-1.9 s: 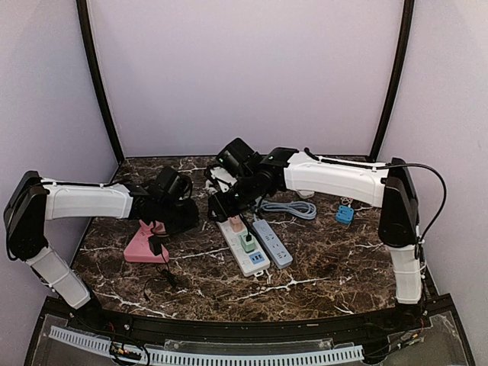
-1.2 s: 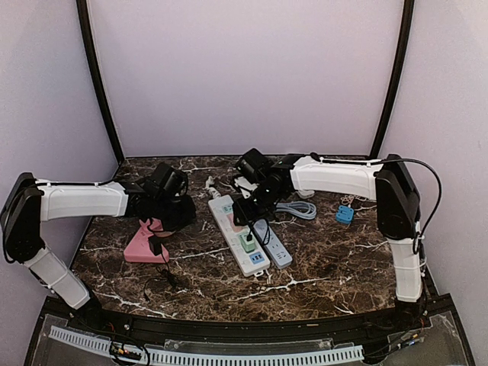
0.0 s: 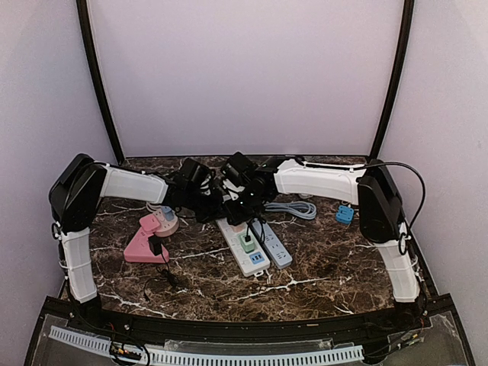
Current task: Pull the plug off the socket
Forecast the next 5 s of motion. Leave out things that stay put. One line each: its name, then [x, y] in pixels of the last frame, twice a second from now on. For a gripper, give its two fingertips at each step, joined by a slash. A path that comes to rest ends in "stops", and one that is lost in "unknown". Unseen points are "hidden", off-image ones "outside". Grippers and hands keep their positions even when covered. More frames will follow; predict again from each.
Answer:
peach cube plug: [236, 224] [238, 225] [239, 225] [239, 223] [238, 205] [252, 179] [278, 188] [305, 214] [314, 221] [318, 225] [320, 226]
robot's right gripper: [229, 223]/[239, 219] [232, 223]/[239, 220] [231, 223]/[238, 219] [233, 220]/[240, 217] [229, 200]/[237, 197] [250, 171]/[257, 170] [275, 186]/[282, 186] [303, 210]/[309, 211] [314, 216]/[319, 219] [317, 219]/[322, 222] [319, 221]/[324, 224]

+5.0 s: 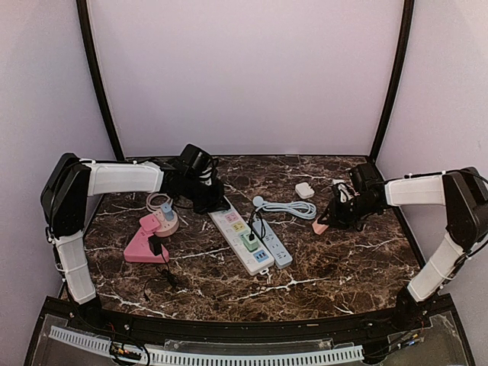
green plug with black cable: [250, 242] [250, 242] [250, 242] [250, 242] [250, 242] hidden hidden hidden hidden hidden [313, 248]
robot's left gripper: [229, 208]/[229, 208] [229, 208]/[229, 208] [229, 208]/[229, 208] [226, 210]/[226, 210] [226, 212]/[226, 212] [238, 219]/[238, 219] [238, 230]/[238, 230] [239, 231]/[239, 231] [239, 232]/[239, 232] [238, 229]/[238, 229] [239, 221]/[239, 221]
robot's right gripper: [319, 221]/[324, 224] [319, 222]/[329, 226] [320, 221]/[331, 224] [281, 215]/[294, 213] [246, 246]/[261, 238] [244, 246]/[257, 239] [248, 244]/[255, 240] [248, 243]/[255, 239] [241, 228]/[248, 223] [289, 216]/[297, 214] [308, 253]/[315, 253]

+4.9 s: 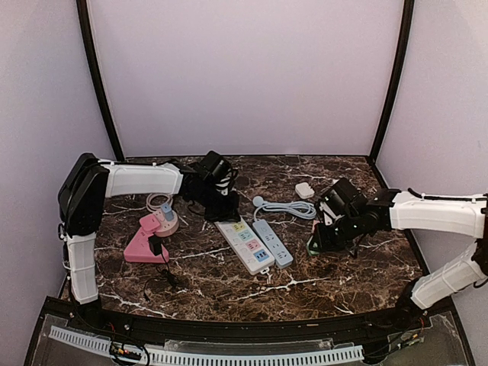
green plug with black cable: [313, 246] [310, 259] [307, 264] stops
small light blue plug: [167, 211] [167, 211] hidden [167, 211] [167, 211] [167, 211] [176, 213] [189, 229] [187, 228] [189, 220] [190, 216]
flat pink plug: [149, 223] [149, 223] [149, 223] [149, 223] [149, 223] [149, 220] [157, 218] [169, 233] [168, 233] [172, 228] [172, 224]
round pale pink socket: [163, 223] [163, 223] [163, 223] [163, 223] [163, 223] [163, 222] [172, 221] [185, 237] [186, 237] [190, 229] [191, 225]
robot's left gripper: [240, 220]/[240, 220] [233, 212]/[233, 212] [209, 210]/[211, 210] [162, 221]/[173, 219] [158, 211]/[172, 208] [162, 211]/[173, 208] [174, 212]/[182, 211] [187, 228]/[195, 228] [184, 225]/[192, 223] [188, 216]/[196, 213] [188, 214]/[196, 211]
robot's right gripper: [310, 247]/[317, 247] [300, 262]/[312, 263] [300, 250]/[321, 250] [275, 223]/[300, 222] [253, 209]/[276, 208] [251, 208]/[273, 207] [247, 211]/[269, 210] [218, 215]/[234, 219] [197, 223]/[212, 230] [198, 221]/[207, 227] [201, 217]/[204, 219]

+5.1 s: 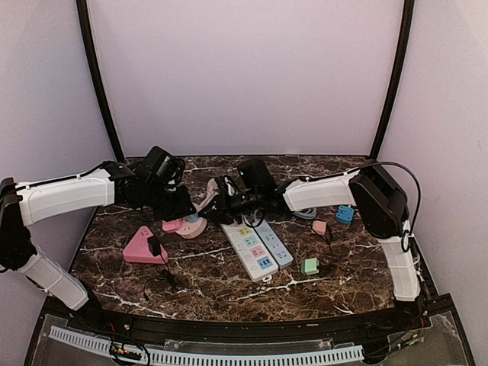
small light blue plug: [190, 216] [188, 217] [186, 213] [187, 210] [189, 207] [190, 204] [191, 205] [188, 205] [174, 193] [166, 196] [160, 199]
flat pink plug: [172, 223] [171, 224] [169, 221] [169, 219] [170, 217] [172, 215] [174, 216] [193, 236] stops
round pale pink socket: [191, 225] [189, 226] [187, 221] [188, 217] [189, 213] [190, 210] [191, 210] [210, 233] stops
robot's left gripper: [188, 214]/[195, 211] [186, 214]/[194, 212] [183, 211]/[191, 209] [185, 208]/[193, 205] [184, 206]/[192, 204] [185, 203]/[193, 200] [186, 204]/[194, 202] [181, 203]/[188, 201] [171, 193]/[178, 190] [160, 191]/[167, 190] [155, 196]/[164, 196]
robot's right gripper: [201, 216]/[204, 219] [200, 216]/[204, 219] [198, 212]/[202, 215] [200, 208]/[205, 211] [201, 206]/[205, 207] [202, 202]/[207, 203] [204, 203]/[209, 204] [225, 199]/[225, 199] [227, 203]/[227, 203] [231, 202]/[231, 202] [232, 207]/[232, 207]

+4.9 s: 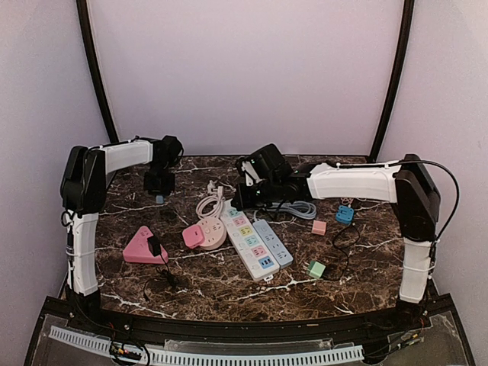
flat pink plug: [193, 236] [193, 236] [192, 235] [183, 232] [173, 227] [176, 226] [181, 224] [186, 223] [190, 223] [194, 223] [196, 222]
round pale pink socket: [210, 233] [210, 233] [209, 233] [201, 232] [189, 230] [192, 230] [196, 231] [200, 231] [205, 230] [208, 230] [209, 230]
white power strip with coloured outlets: [248, 240] [248, 240] [248, 240] [248, 240] [248, 240] [245, 242] [240, 243] [236, 244] stops
robot's left gripper: [156, 195]/[163, 195] [156, 196]/[172, 196] [162, 189]/[180, 185] [173, 223]/[192, 217] [163, 227]/[182, 219] [159, 222]/[177, 212] [167, 229]/[183, 220] [177, 227]/[188, 220] [183, 225]/[189, 220] [189, 223]/[194, 219] [196, 225]/[199, 223]
robot's right gripper: [232, 205]/[232, 205] [231, 206]/[231, 206] [223, 217]/[223, 217] [213, 225]/[213, 225] [201, 220]/[201, 220] [209, 212]/[210, 212] [218, 218]/[225, 216] [217, 220]/[225, 218] [200, 226]/[205, 225] [204, 228]/[208, 227] [207, 227]/[210, 226]

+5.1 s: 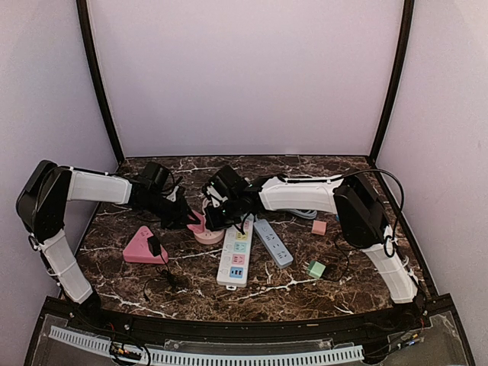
flat pink plug: [196, 222] [197, 222] [196, 221] [195, 221] [194, 221] [193, 217] [191, 211] [162, 195] [131, 204] [126, 217] [130, 222]
robot's left gripper: [196, 225]/[199, 223] [199, 224]/[201, 222] [198, 223]/[200, 220] [196, 224]/[198, 222] [195, 224]/[198, 221] [196, 220]/[198, 218] [191, 213]/[193, 211] [162, 186]/[165, 184] [128, 200]/[132, 199] [124, 217]/[128, 217] [125, 220]/[135, 220]
robot's right gripper: [208, 227]/[210, 226] [211, 226]/[212, 225] [210, 225]/[210, 225] [207, 225]/[207, 225] [204, 225]/[205, 225] [204, 225]/[205, 225] [207, 225]/[208, 224] [198, 189]/[218, 184] [213, 192]/[239, 185] [220, 194]/[247, 188] [219, 197]/[245, 190]

